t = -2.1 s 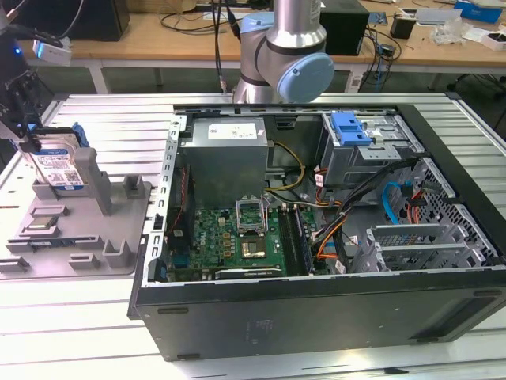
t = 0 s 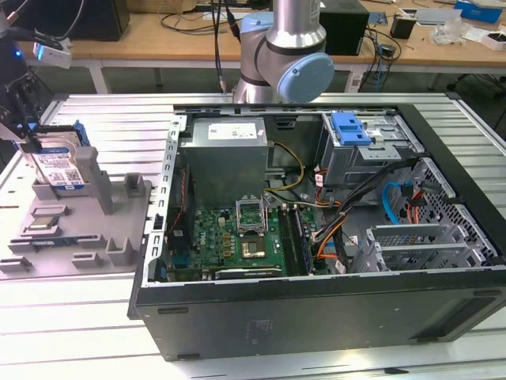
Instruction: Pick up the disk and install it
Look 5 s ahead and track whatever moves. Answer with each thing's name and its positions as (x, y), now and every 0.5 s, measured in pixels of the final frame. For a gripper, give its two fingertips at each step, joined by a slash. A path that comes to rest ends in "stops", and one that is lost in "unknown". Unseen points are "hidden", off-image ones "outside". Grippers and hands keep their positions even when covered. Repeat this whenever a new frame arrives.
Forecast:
hard disk in blue caddy: (58, 160) (58, 160) (58, 160) (55, 155) (52, 150) (50, 146) (48, 142) (46, 138) (44, 133) (42, 126) (39, 117)
gripper: (39, 144)/(33, 154) (39, 144)/(33, 154) (39, 144)/(33, 154) (39, 145)/(33, 154) (32, 132)/(26, 142) (30, 127)/(23, 137) (28, 124)/(21, 134) (25, 119)/(18, 129) (22, 114)/(15, 124) (17, 106)/(10, 115) (13, 98)/(5, 108)

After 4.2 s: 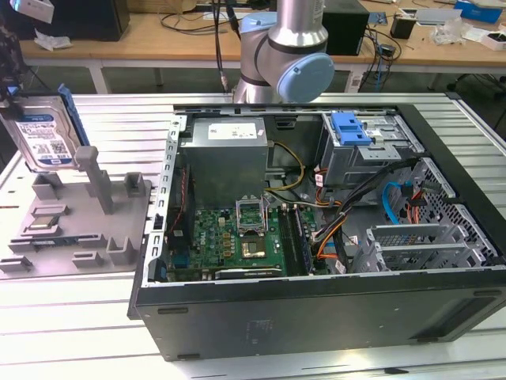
hard disk in blue caddy: (43, 131) (40, 122) (37, 113) (34, 104) (31, 95) (27, 86) (23, 77) (19, 69) (14, 60) (10, 51) (12, 51)
gripper: (20, 111)/(13, 121) (16, 103)/(8, 112) (11, 94)/(3, 103) (5, 84)/outside outside outside outside outside outside outside outside

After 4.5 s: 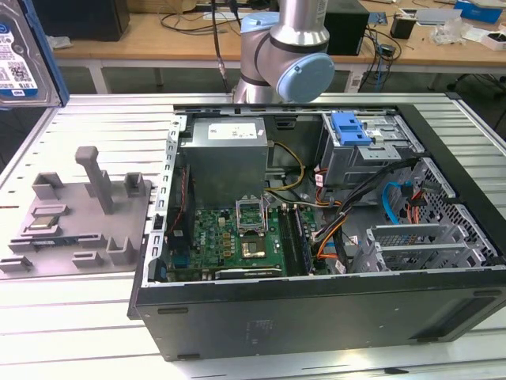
hard disk in blue caddy: (10, 51) (12, 51) (14, 51) (16, 51) (17, 51) (25, 51) (35, 53) (47, 54) (61, 56) (77, 57) (93, 59)
gripper: outside outside outside outside outside outside (4, 25)/outside (15, 27)/(5, 35) (30, 27)/(21, 36) (49, 29)/(41, 37) (68, 30)/(61, 38)

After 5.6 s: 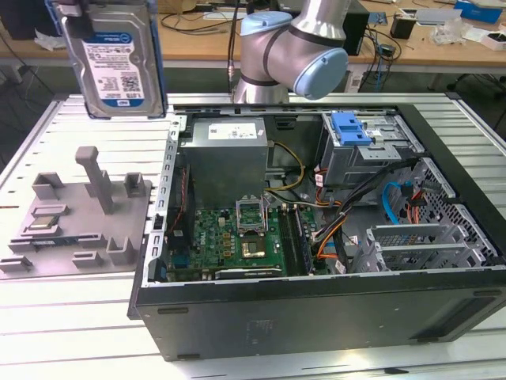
hard disk in blue caddy: (113, 61) (134, 62) (154, 64) (175, 66) (194, 67) (211, 69) (229, 72) (249, 75) (267, 79) (283, 83) (298, 88)
gripper: (88, 31)/(82, 40) (111, 33)/(106, 41) (132, 34)/(128, 43) (151, 36)/(148, 44) (171, 37)/(169, 46) (187, 39)/(187, 49) (206, 41)/(206, 51) (228, 43)/(230, 53) (244, 46)/(247, 56) (259, 50)/(262, 61) (271, 54)/(275, 65)

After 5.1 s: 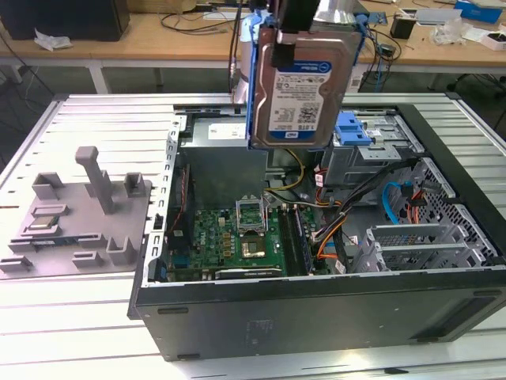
hard disk in blue caddy: (301, 89) (314, 94) (326, 101) (340, 108) (352, 115) (361, 121) (371, 127) (381, 132) (388, 137) stops
gripper: (273, 55)/(277, 66) (288, 61)/(293, 73) (298, 66)/(304, 80) (311, 73)/(317, 87) (325, 81)/(333, 96) (337, 88)/(346, 104) (351, 96)/(362, 113) (360, 99)/(371, 117) stops

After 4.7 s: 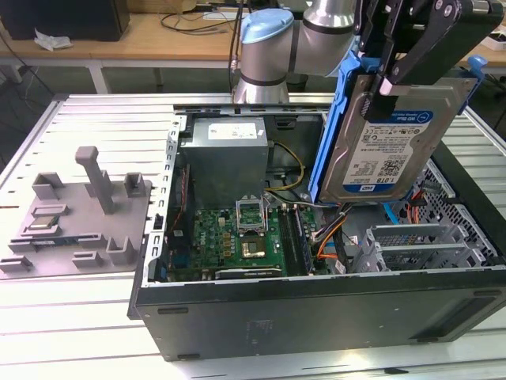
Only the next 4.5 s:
hard disk in blue caddy: (388, 137) (389, 137) (390, 137) (391, 137) (392, 137) (394, 138) (397, 140) stops
gripper: (361, 99)/(372, 117) (361, 99)/(373, 117) (361, 99)/(373, 117) (362, 99)/(373, 117) (363, 100)/(374, 118) (366, 102)/(377, 120) (369, 103)/(380, 122) stops

